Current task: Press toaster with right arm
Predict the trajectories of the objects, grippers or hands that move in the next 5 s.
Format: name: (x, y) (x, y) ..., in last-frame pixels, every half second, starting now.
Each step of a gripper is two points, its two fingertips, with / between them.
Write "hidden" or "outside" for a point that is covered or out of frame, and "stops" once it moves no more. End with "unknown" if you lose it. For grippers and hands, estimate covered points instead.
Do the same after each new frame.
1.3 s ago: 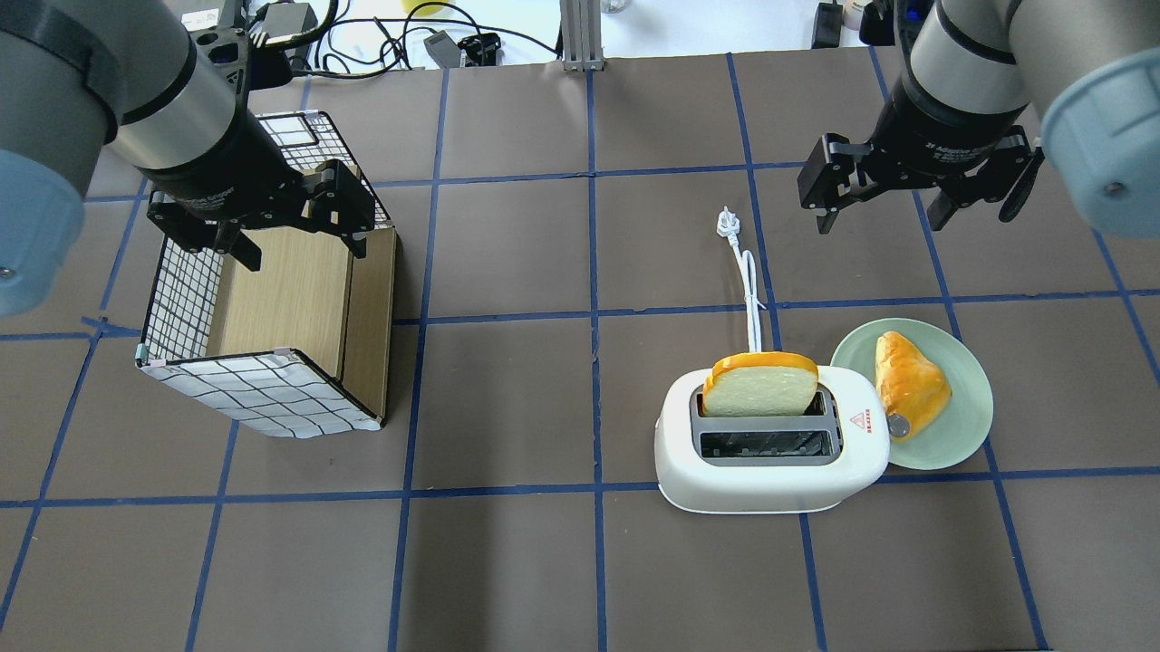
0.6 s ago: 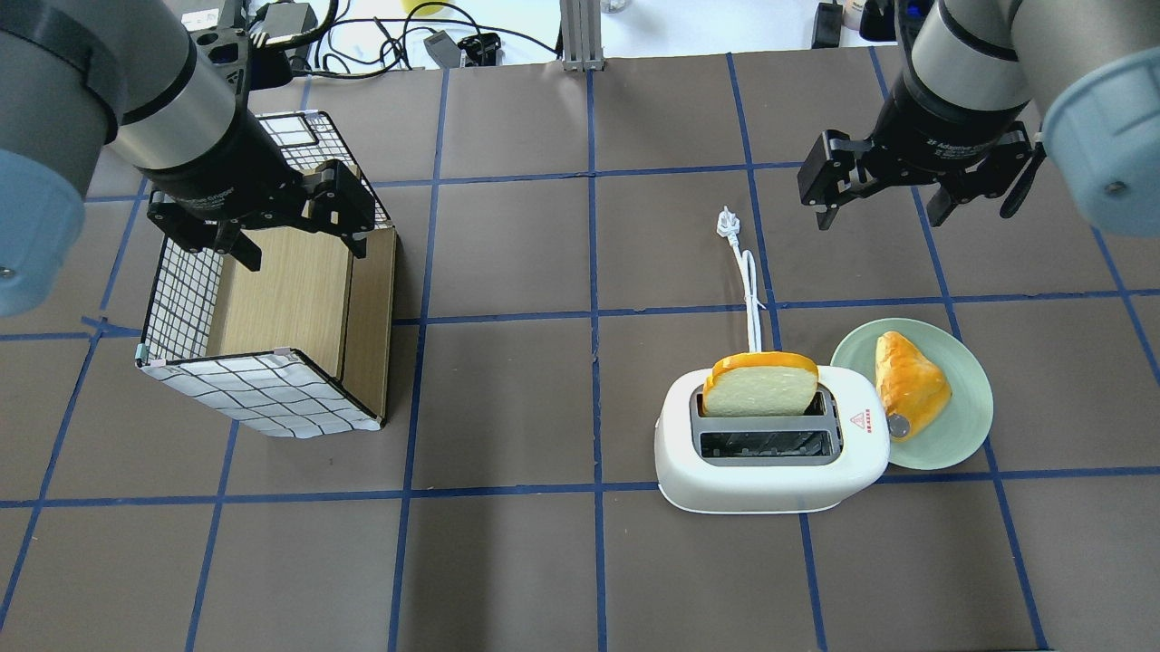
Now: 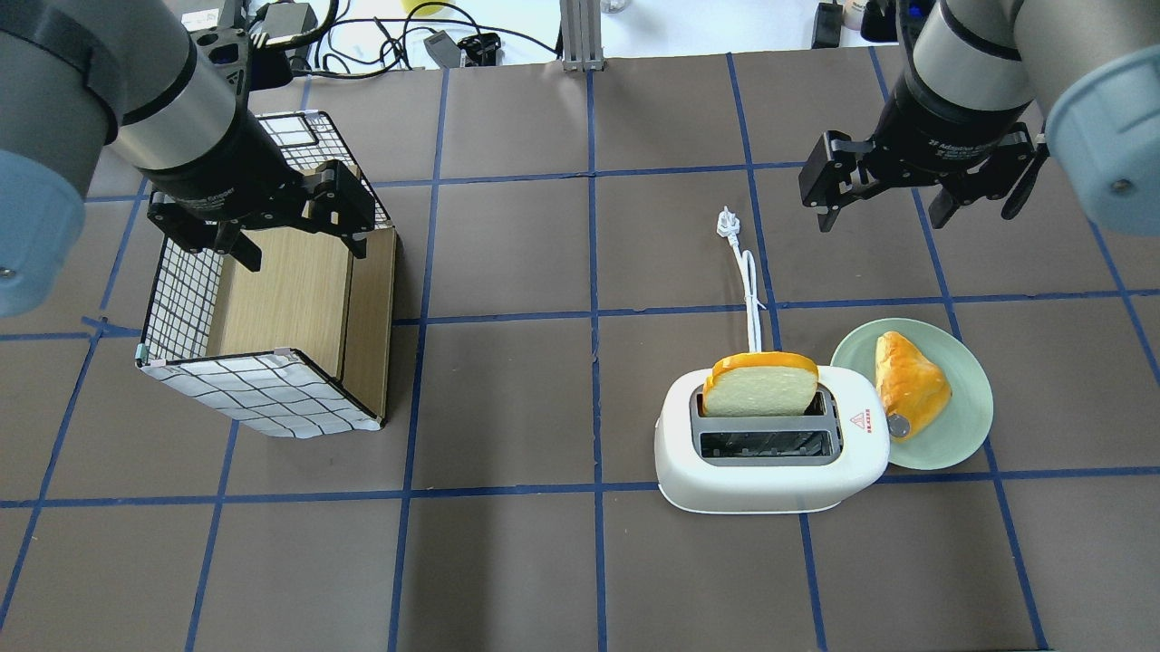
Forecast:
robot's right gripper: (826, 223)/(928, 221) (827, 235)/(930, 232) (843, 242)/(911, 240) (900, 256)/(900, 256) (929, 278)/(930, 278) (904, 334)/(905, 334) (905, 380)/(906, 380) (910, 416)/(910, 417) (919, 437)/(920, 437) (916, 448)/(917, 448) (910, 450)/(910, 451)

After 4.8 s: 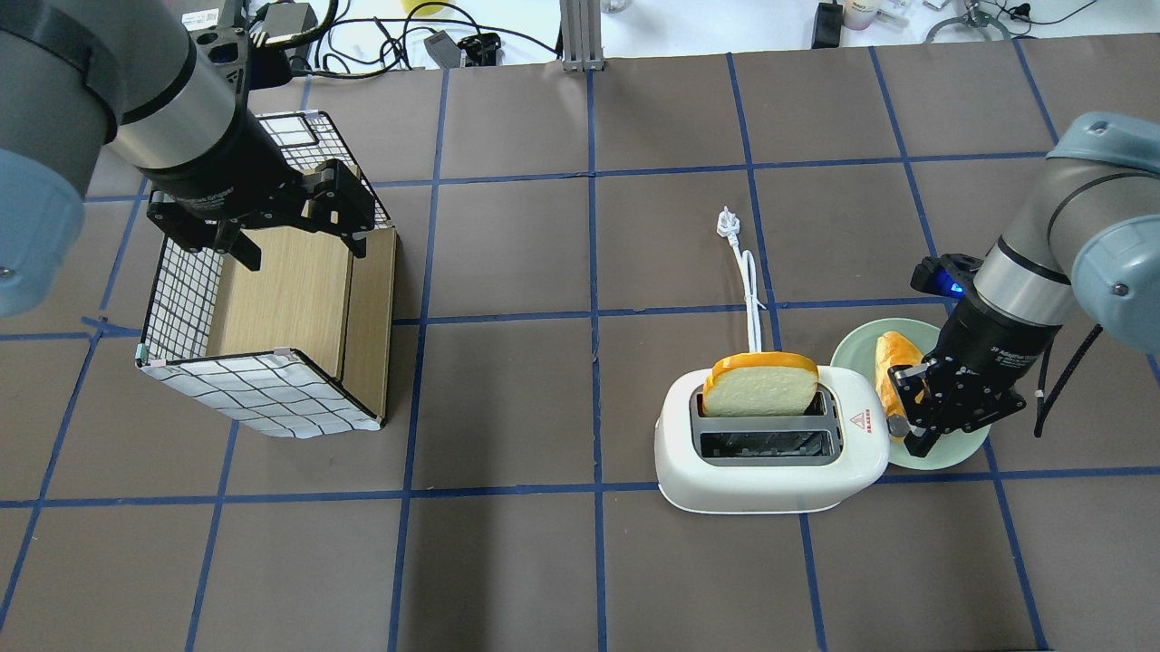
robot's right gripper: (912, 450)/(913, 450) (908, 452)/(908, 452) (905, 450)/(905, 451) (902, 448)/(903, 448) (898, 449)/(898, 449) (897, 448)/(897, 448) (899, 444)/(900, 444) (917, 426)/(929, 427) (953, 337)/(1030, 342) (986, 234)/(1089, 241) (932, 212)/(1036, 224)

